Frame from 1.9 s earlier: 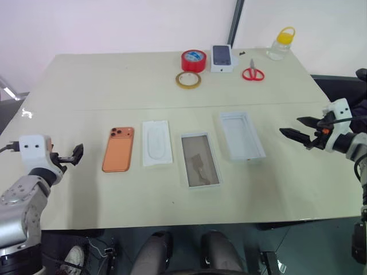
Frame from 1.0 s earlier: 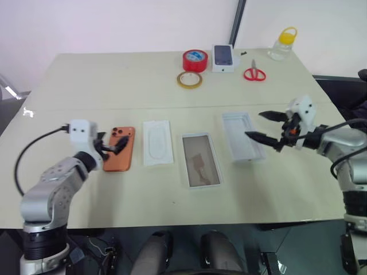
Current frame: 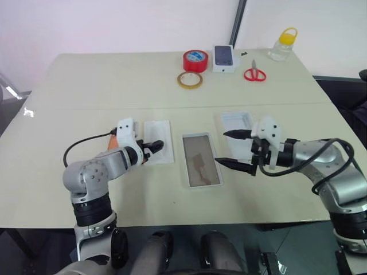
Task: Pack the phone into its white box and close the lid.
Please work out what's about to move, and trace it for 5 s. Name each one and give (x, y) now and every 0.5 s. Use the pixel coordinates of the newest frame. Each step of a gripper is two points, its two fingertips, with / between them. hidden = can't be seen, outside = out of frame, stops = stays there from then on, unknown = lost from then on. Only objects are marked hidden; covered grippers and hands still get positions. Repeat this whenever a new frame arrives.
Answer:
white insert tray: (157, 143) (163, 142) (155, 134) (148, 125) (150, 122) (166, 129) (173, 135) stops
white box base with brown interior: (201, 160) (201, 160) (196, 153) (184, 143) (175, 137) stops
left gripper: (163, 143)/(150, 156) (154, 145)/(159, 152) (146, 136)/(150, 143) (139, 127)/(142, 134) (141, 125)/(144, 132) (156, 130)/(158, 137) (170, 130)/(159, 140) (147, 123)/(131, 139) (138, 153)/(119, 141) (132, 148)/(112, 140) (110, 146)/(93, 157)
right gripper: (214, 159)/(223, 134) (207, 190)/(209, 160) (196, 179)/(197, 166) (180, 168)/(181, 161) (176, 163)/(175, 144) (192, 152)/(195, 134) (195, 150)/(198, 132) (186, 136)/(187, 131) (173, 127)/(174, 125) (168, 129)/(169, 127) (139, 153)/(140, 150)

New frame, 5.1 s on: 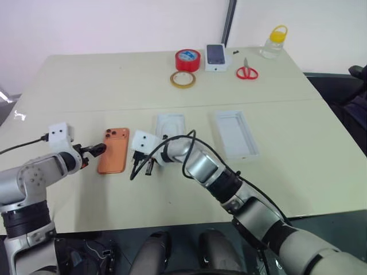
orange phone: (118, 150) (123, 151) (128, 150) (128, 149) (127, 147) (128, 147) (129, 143) (130, 136) (134, 121) (152, 127) (170, 133)
left gripper: (106, 146)/(89, 160) (127, 147)/(110, 160) (131, 146)/(115, 159) (132, 146)/(119, 158) (133, 153)/(125, 160) (133, 148)/(127, 155) (132, 143)/(128, 149) (132, 137)/(127, 143) (134, 123)/(131, 128) (157, 124)/(148, 134) (179, 126)/(165, 139)
right gripper: (134, 158)/(134, 155) (131, 159)/(132, 156) (137, 157)/(138, 154) (138, 156)/(138, 154) (138, 156)/(139, 154) (140, 156)/(140, 154) (144, 154)/(145, 151) (152, 153)/(153, 150) (163, 144)/(164, 142) (181, 139)/(182, 137) (198, 134)/(199, 133)

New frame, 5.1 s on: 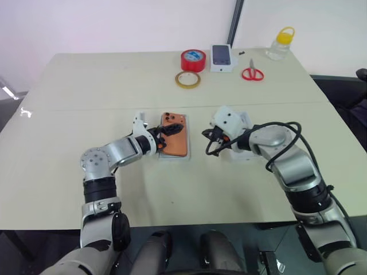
orange phone: (174, 135) (174, 136) (174, 136) (174, 136) (200, 148) (218, 160) stops
white box base with brown interior: (174, 137) (174, 137) (174, 137) (174, 137) (200, 150) (218, 161) stops
white box lid with orange phone picture: (241, 136) (241, 136) (241, 136) (241, 136) (241, 136) (248, 135) (249, 135) (249, 135) (251, 137) (249, 136) (236, 130)
left gripper: (183, 126)/(169, 140) (171, 129)/(157, 140) (142, 130)/(140, 132) (159, 134)/(158, 136) (184, 147)/(183, 149) (201, 156)/(200, 158) (195, 154)/(194, 156) (185, 148)/(183, 150) (184, 150)/(183, 151) (184, 155)/(183, 157) (179, 151)/(178, 153)
right gripper: (202, 133)/(203, 132) (198, 134)/(199, 132) (191, 133)/(192, 131) (183, 134)/(184, 132) (209, 144)/(210, 142) (227, 155)/(228, 153) (231, 154)/(233, 150) (236, 153)/(241, 144) (232, 144)/(247, 121) (234, 148)/(243, 130) (230, 141)/(232, 138)

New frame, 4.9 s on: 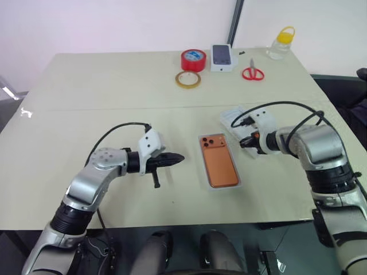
white box lid with orange phone picture: (247, 132) (192, 122) (189, 151) (193, 152) (199, 155) (207, 156) (218, 157) (221, 158) stops
left gripper: (185, 158)/(183, 159) (159, 124)/(158, 126) (177, 141)/(175, 143) (184, 138)/(183, 140) (188, 131)/(187, 132) (189, 141)/(188, 143) (199, 155)/(198, 157) (202, 160)/(201, 162) (203, 164)/(202, 165) (203, 166)/(202, 168) (199, 162)/(197, 164)
right gripper: (240, 143)/(242, 140) (189, 132)/(192, 130) (180, 151)/(183, 152) (208, 142)/(212, 140) (237, 142)/(239, 139) (235, 146)/(236, 144) (236, 150)/(237, 148) (237, 154)/(238, 152) (238, 156)/(239, 154) (241, 158)/(242, 156) (243, 164)/(244, 162)

